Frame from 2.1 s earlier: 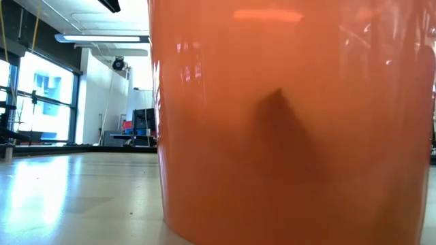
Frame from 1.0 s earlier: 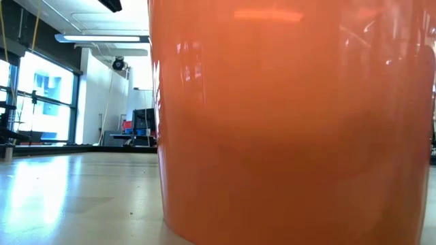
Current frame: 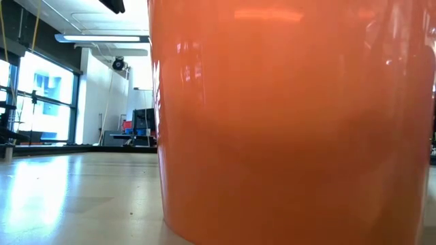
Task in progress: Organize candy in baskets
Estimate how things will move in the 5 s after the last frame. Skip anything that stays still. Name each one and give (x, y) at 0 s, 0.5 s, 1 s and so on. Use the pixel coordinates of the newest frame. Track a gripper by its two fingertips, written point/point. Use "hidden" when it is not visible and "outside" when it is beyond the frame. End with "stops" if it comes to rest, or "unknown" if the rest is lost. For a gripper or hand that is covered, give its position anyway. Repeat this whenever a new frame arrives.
black robot gripper: (116, 14)/(123, 12) (115, 19)/(121, 18) (113, 21)/(120, 21) (114, 24)/(120, 23) (114, 24)/(120, 24) (111, 26)/(117, 24) (110, 27)/(116, 24) (113, 26)/(119, 24) (119, 25)/(125, 23) (124, 24)/(131, 22) (122, 29)/(128, 28)

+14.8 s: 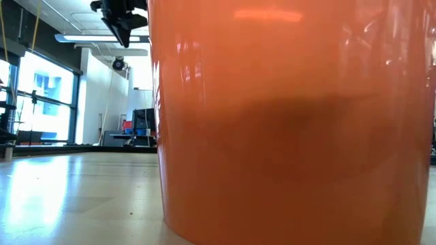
black robot gripper: (123, 46)/(127, 48) (126, 52)/(130, 54) (120, 44)/(125, 46) (116, 37)/(121, 39) stops

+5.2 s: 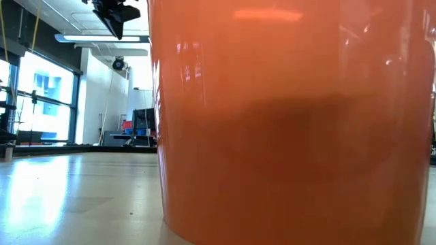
black robot gripper: (115, 37)/(120, 39) (116, 37)/(121, 39) (116, 37)/(121, 39) (116, 37)/(121, 39) (118, 36)/(122, 39) (125, 37)/(128, 39) (128, 39)/(132, 41) (127, 40)/(131, 42) (126, 42)/(129, 42) (133, 40)/(136, 41) (128, 42)/(131, 44)

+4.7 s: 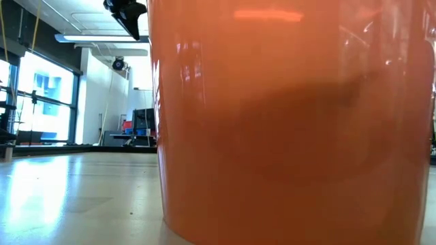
black robot gripper: (136, 39)/(138, 40) (123, 45)/(126, 46) stops

